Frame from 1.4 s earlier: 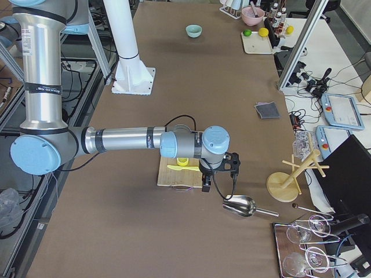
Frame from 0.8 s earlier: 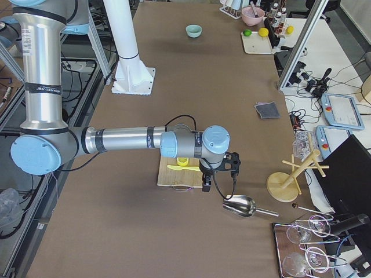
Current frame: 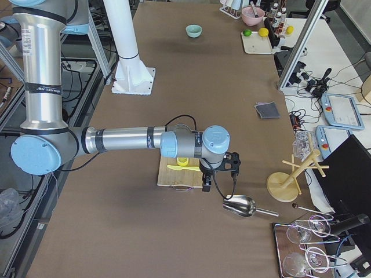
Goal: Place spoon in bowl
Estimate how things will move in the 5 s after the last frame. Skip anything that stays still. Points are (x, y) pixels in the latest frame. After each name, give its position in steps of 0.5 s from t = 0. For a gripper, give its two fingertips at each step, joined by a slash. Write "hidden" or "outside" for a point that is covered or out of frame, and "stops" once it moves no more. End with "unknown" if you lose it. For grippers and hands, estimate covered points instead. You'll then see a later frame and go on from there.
robot's left gripper: outside outside outside outside outside/(207, 1) (208, 4)/(206, 8) (206, 15)/(203, 18) (202, 21)/(198, 24) (199, 25)/(195, 28) (196, 29)/(193, 30) (193, 28)/(193, 28)
robot's right gripper: (207, 167)/(205, 187) (207, 167)/(205, 187) (207, 167)/(205, 187) (208, 165)/(207, 185) (214, 155)/(215, 174) (216, 148)/(218, 167) (216, 144)/(218, 162) (212, 135)/(216, 153) (211, 129)/(215, 145) (210, 124)/(216, 140) (210, 124)/(215, 140)

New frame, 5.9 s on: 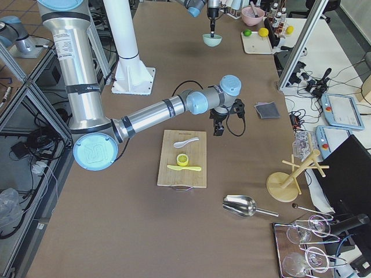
light green bowl: (212, 40) (211, 62) (207, 72) (205, 79) stops
white spoon: (185, 142) (185, 142) (185, 142) (185, 142) (185, 142) (185, 142) (185, 142) (185, 142) (185, 142) (186, 138) (192, 121)
robot's left gripper: (211, 42)/(211, 42) (206, 67)/(206, 68) (203, 75)/(203, 75) (206, 66)/(206, 69) (214, 40)/(213, 44) (217, 34)/(215, 40) (217, 34)/(215, 40) (217, 35)/(215, 40) (215, 34)/(213, 40) (219, 19)/(214, 27) (220, 3)/(214, 10)
robot's right gripper: (212, 119)/(215, 134) (213, 119)/(216, 134) (214, 119)/(218, 134) (214, 118)/(217, 133) (206, 119)/(211, 132) (197, 125)/(203, 138) (191, 130)/(197, 142) (189, 135)/(194, 144) (191, 139)/(192, 142) (192, 136)/(193, 139) (198, 121)/(199, 123)

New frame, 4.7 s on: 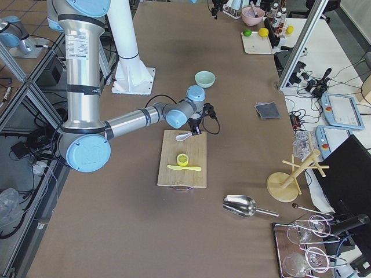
white spoon: (187, 136) (197, 109) (206, 81) (207, 68) (208, 65) (210, 69) (210, 73) (209, 77) stops
robot's left gripper: (220, 11)/(215, 18) outside/(213, 4) outside/(211, 0) outside/(210, 3) outside/(207, 4) outside/(207, 4) outside/(207, 4) outside/(207, 4) outside/(207, 4) outside/(207, 3) outside/(208, 0)
robot's right gripper: (193, 131)/(194, 133) (207, 106)/(208, 108) (216, 78)/(217, 80) (214, 63)/(214, 65) (214, 61)/(214, 63) (215, 65)/(216, 67) (215, 70)/(216, 72) (215, 68)/(216, 75) (221, 62)/(223, 73) (230, 90)/(234, 103) (241, 144)/(246, 162)

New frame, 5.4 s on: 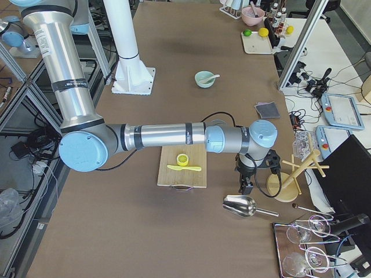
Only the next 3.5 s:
robot's right gripper: (237, 171)/(241, 191) (239, 175)/(245, 195) (236, 172)/(240, 193) (238, 169)/(240, 189) (237, 169)/(239, 190) (228, 175)/(229, 195) (216, 175)/(217, 196) (215, 176)/(215, 196)

